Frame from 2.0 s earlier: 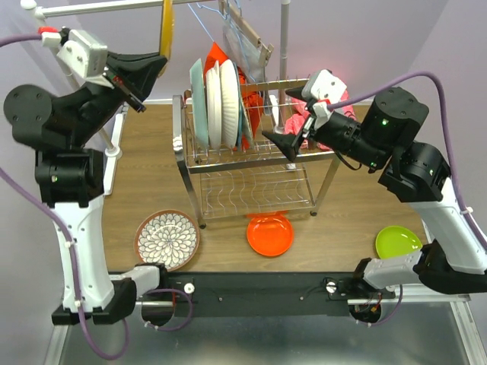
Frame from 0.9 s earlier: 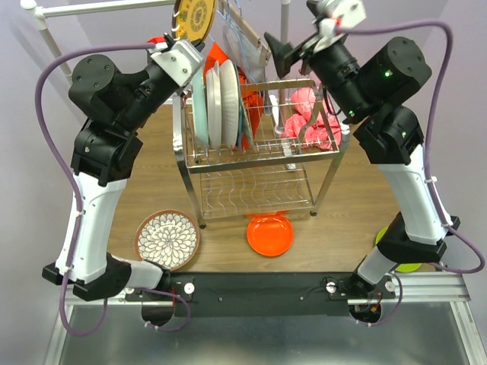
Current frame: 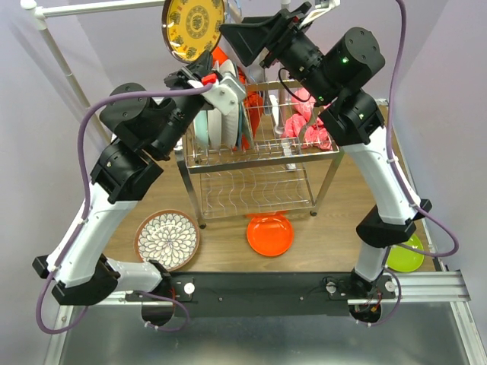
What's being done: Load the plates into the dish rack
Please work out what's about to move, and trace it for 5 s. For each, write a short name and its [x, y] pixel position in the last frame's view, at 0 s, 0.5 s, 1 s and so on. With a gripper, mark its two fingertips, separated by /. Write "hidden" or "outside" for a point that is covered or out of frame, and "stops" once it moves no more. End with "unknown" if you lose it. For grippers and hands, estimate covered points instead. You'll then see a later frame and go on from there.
yellow patterned plate: [194, 27] [212, 31] [223, 23] [233, 15] [257, 11] [300, 14] [313, 36] [304, 62] [296, 85] [295, 86] [303, 51]
robot's left gripper: [210, 53]/[211, 54] [228, 60]/[229, 62] [234, 65]/[235, 66] [239, 63]/[248, 77] [210, 55]/[235, 76] [154, 36]/[197, 52] [135, 39]/[176, 45] [131, 72]/[166, 73] [133, 90]/[166, 91] [136, 90]/[168, 93] [206, 35]/[236, 61]
robot's right gripper: [220, 24]/[241, 18] [226, 20]/[240, 19] [234, 20]/[235, 20] [250, 12]/[251, 13] outside outside [328, 27]/[330, 25] [302, 63]/[302, 60] [294, 90]/[293, 88] [288, 90]/[288, 88] [310, 49]/[311, 46]

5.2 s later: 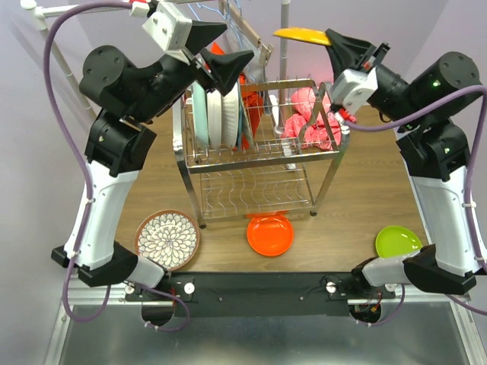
yellow patterned plate: [307, 36] [299, 46] [300, 54] [298, 48] [294, 31] [295, 31] [288, 36] [292, 37] [309, 23] [332, 9] [300, 48]
robot's left gripper: [225, 24]/[252, 49] [229, 14]/[258, 49] [265, 32]/[283, 62] [277, 49]/[278, 51] [264, 30]/[266, 31] [265, 39]/[266, 40] [267, 44]/[268, 45] [276, 50]/[277, 51] [263, 60]/[275, 68] [215, 41]/[244, 52] [122, 32]/[165, 34]
robot's right gripper: [324, 34]/[326, 30] [322, 34]/[324, 31] [314, 42]/[316, 39] [316, 45]/[327, 29] [326, 27]/outside [332, 12]/[338, 13] [312, 11]/[310, 24] [308, 24]/[307, 24] [320, 3]/[320, 3] outside [302, 45]/[302, 46]

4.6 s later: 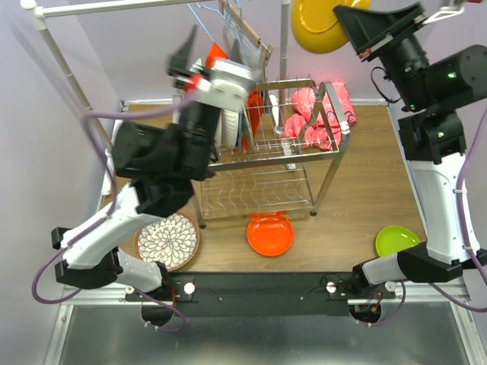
yellow patterned plate: [330, 13] [293, 57] [266, 93] [266, 102] [264, 105] [259, 112] [253, 119] stops
robot's left gripper: [197, 27]/[236, 40] [119, 42]/[161, 43] [127, 75]/[163, 74] [115, 84]/[148, 81] [118, 87]/[151, 84] [115, 90]/[148, 86] [117, 90]/[149, 86] [147, 107]/[178, 109] [159, 153]/[184, 150] [160, 169]/[183, 163] [162, 169]/[187, 163]
robot's right gripper: [338, 5]/[339, 5] [293, 55]/[294, 56] [268, 86]/[268, 87] [264, 95]/[265, 95] [261, 99]/[262, 99] [247, 104]/[259, 105] [256, 101]/[279, 94] [280, 161]/[294, 119] [297, 227]/[288, 188] [302, 247]/[286, 218] [297, 254]/[280, 230]

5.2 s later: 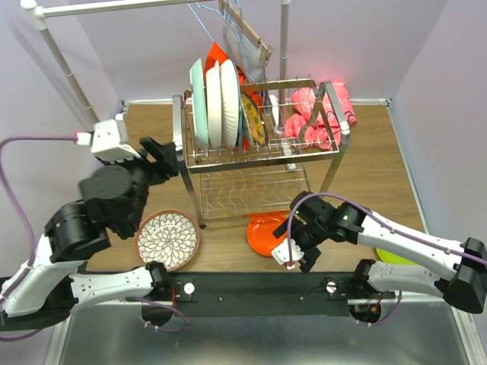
orange plate: [270, 234] [270, 234] [270, 234] [267, 232] [264, 229] [245, 222] [228, 212] [224, 184] [247, 105] [286, 71] [286, 71]
robot's left gripper: [148, 149]/[175, 142] [130, 101]/[161, 91] [105, 123]/[131, 110] [116, 141]/[140, 128] [115, 144]/[138, 132] [103, 136]/[134, 129] [109, 113]/[148, 125] [111, 107]/[150, 122] [111, 100]/[151, 114] [116, 101]/[154, 114] [116, 109]/[154, 122]
robot's right gripper: [295, 257]/[278, 234] [294, 258]/[278, 237] [286, 254]/[277, 242] [279, 246]/[278, 245] [278, 244]/[278, 244] [268, 243]/[268, 243] [250, 228]/[250, 228] [253, 208]/[253, 208] [265, 128]/[265, 128] [292, 76]/[292, 76] [289, 70]/[289, 70]

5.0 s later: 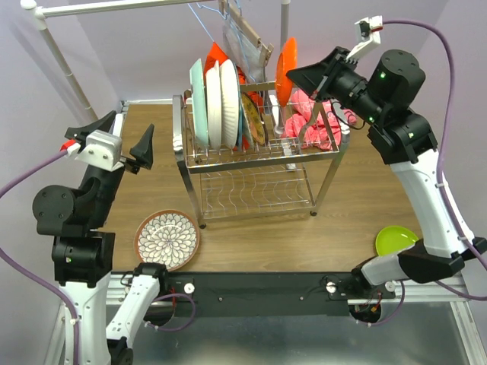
orange plate: [286, 71] [267, 97] [267, 103] [269, 110] [263, 118] stops
robot's left gripper: [116, 109]/[154, 122] [114, 114]/[152, 126] [115, 115]/[152, 126] [116, 115]/[153, 126] [116, 113]/[153, 125] [116, 114]/[153, 124] [112, 109]/[147, 113] [121, 140]/[151, 137] [129, 151]/[156, 147] stops
robot's right gripper: [289, 70]/[289, 70] [273, 94]/[273, 94] [273, 99]/[273, 99] [273, 108]/[273, 108] [269, 107]/[279, 104] [298, 90]/[313, 82] [389, 62]/[405, 67] [376, 152]/[400, 146] [392, 212]/[399, 194] [404, 233]/[400, 216] [399, 240]/[395, 228]

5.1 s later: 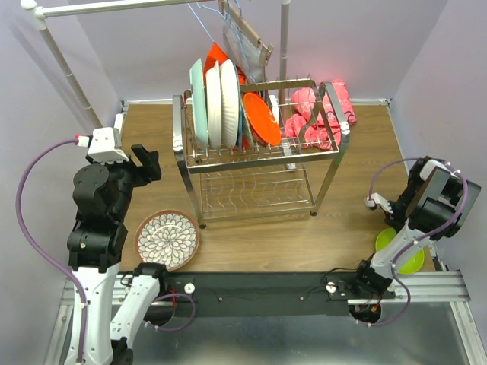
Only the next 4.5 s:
lime green plate: [400, 251] [410, 209] [419, 167] [428, 125] [415, 66] [374, 36] [334, 43] [320, 54] [307, 65] [298, 72]
robot's left gripper: [130, 154]/[157, 150] [122, 151]/[152, 147] [96, 124]/[133, 126] [125, 71]/[162, 88] [155, 57]/[185, 79] [170, 54]/[196, 80] [177, 57]/[202, 81] [167, 62]/[195, 85] [167, 67]/[194, 87] [216, 43]/[243, 68]
robot's right gripper: [398, 243]/[394, 232] [393, 240]/[393, 238] [401, 187]/[401, 186] [446, 112]/[447, 111] outside outside [358, 27]/[359, 25] [333, 44]/[333, 42] [321, 49]/[321, 48] [320, 49]/[320, 47]

